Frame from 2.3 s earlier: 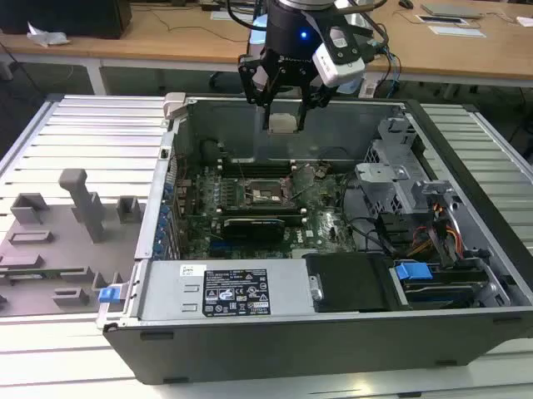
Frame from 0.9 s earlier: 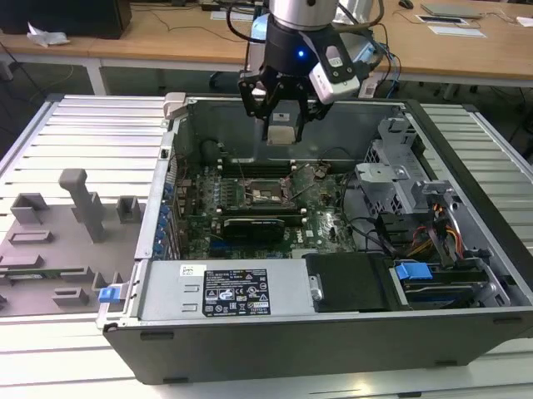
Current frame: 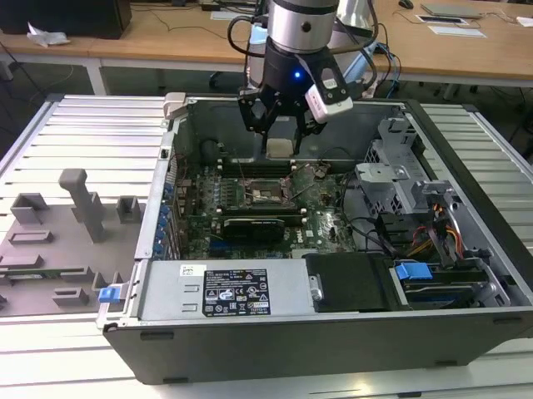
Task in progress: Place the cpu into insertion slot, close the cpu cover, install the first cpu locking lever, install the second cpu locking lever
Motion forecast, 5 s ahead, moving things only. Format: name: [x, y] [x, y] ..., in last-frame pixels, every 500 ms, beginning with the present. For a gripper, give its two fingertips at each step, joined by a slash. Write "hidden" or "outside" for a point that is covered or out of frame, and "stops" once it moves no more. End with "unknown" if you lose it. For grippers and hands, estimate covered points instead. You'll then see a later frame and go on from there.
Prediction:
silver square CPU chip: [280, 148] [280, 149] [281, 151] [281, 152] [281, 153] [282, 154] [282, 155] [283, 157] [283, 159] [283, 161] [283, 164]
gripper: [294, 153]/[267, 151] [295, 154]/[267, 151] [295, 156]/[269, 151] [296, 158]/[270, 151] [297, 160]/[271, 151] [297, 161]/[273, 151] [297, 164]/[275, 152] [297, 165]/[276, 152] [297, 168]/[278, 154] [296, 171]/[280, 156] [295, 174]/[282, 157]

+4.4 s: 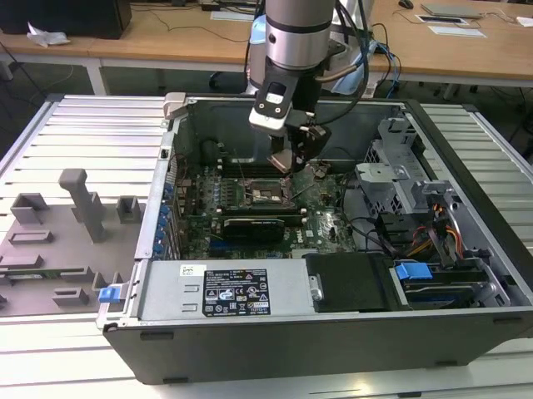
silver square CPU chip: [283, 160] [283, 163] [283, 166] [283, 168] [282, 170] [281, 173] [279, 175] [278, 175] [276, 177] [275, 180] [274, 182]
gripper: [296, 171]/[279, 155] [296, 173]/[282, 157] [295, 176]/[284, 158] [294, 179]/[285, 161] [292, 182]/[286, 164] [287, 184]/[282, 166] [285, 188]/[281, 170] [283, 188]/[280, 170] [281, 189]/[278, 172] [278, 192]/[275, 174] [276, 194]/[274, 176]

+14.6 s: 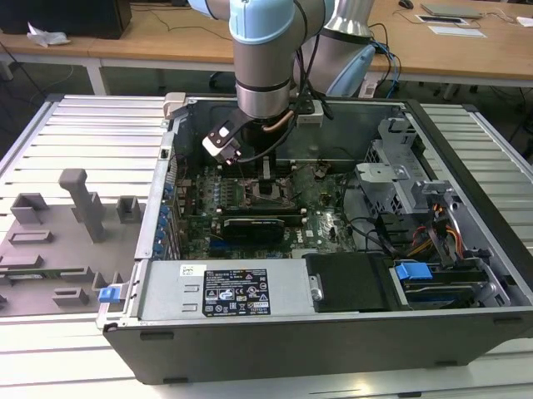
gripper: [267, 192]/[267, 192] [268, 192]/[268, 192] [268, 193]/[268, 193] [268, 192]/[268, 192] [269, 189]/[268, 189] [269, 182]/[269, 182] [270, 177]/[270, 176] [270, 171]/[270, 171] stops

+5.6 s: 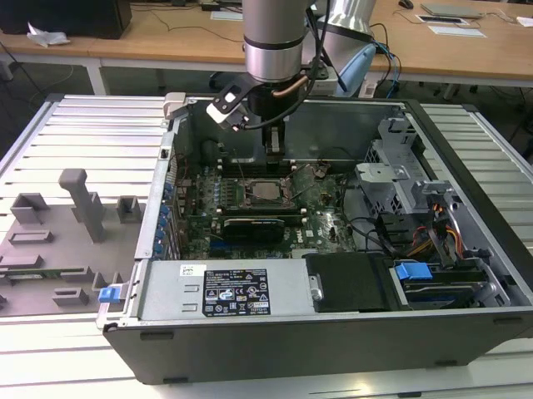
gripper: [273, 171]/[273, 171] [273, 171]/[273, 171] [282, 169]/[282, 169] [295, 169]/[295, 169] [309, 169]/[309, 169] [324, 171]/[324, 171] [324, 176]/[324, 175] [324, 177]/[324, 176] [316, 177]/[316, 177] [313, 177]/[313, 176] [309, 177]/[309, 176]

